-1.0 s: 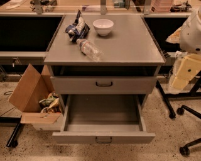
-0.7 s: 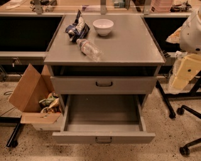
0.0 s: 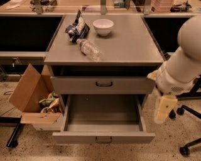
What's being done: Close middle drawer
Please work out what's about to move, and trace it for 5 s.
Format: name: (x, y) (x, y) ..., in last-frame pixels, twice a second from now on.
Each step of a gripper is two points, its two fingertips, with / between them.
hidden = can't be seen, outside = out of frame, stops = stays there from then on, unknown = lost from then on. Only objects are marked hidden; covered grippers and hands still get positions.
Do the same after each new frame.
robot gripper: (147, 76)/(158, 122) (140, 96)/(151, 140) (138, 102)/(148, 144) (133, 114)/(143, 150) (127, 137)/(132, 154) (126, 146)/(128, 153) (126, 148)/(126, 150) (126, 145)/(127, 148) (127, 145)/(127, 147) (126, 143)/(127, 151) (126, 137)/(129, 158)

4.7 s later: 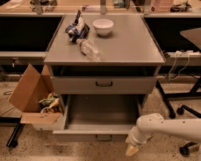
gray drawer with black handle: (103, 118) (103, 115) (103, 112) (103, 110) (103, 109) (103, 108) (103, 107) (103, 107) (103, 106) (103, 105) (103, 101)
robot gripper: (126, 141)/(128, 155) (126, 134)/(129, 160) (126, 130)/(128, 150) (125, 127)/(126, 133) (125, 124)/(125, 127) (124, 122)/(124, 125) (123, 122)/(123, 124) (123, 121)/(123, 123) (123, 120)/(124, 126) (124, 117)/(124, 129) (124, 112)/(126, 132)

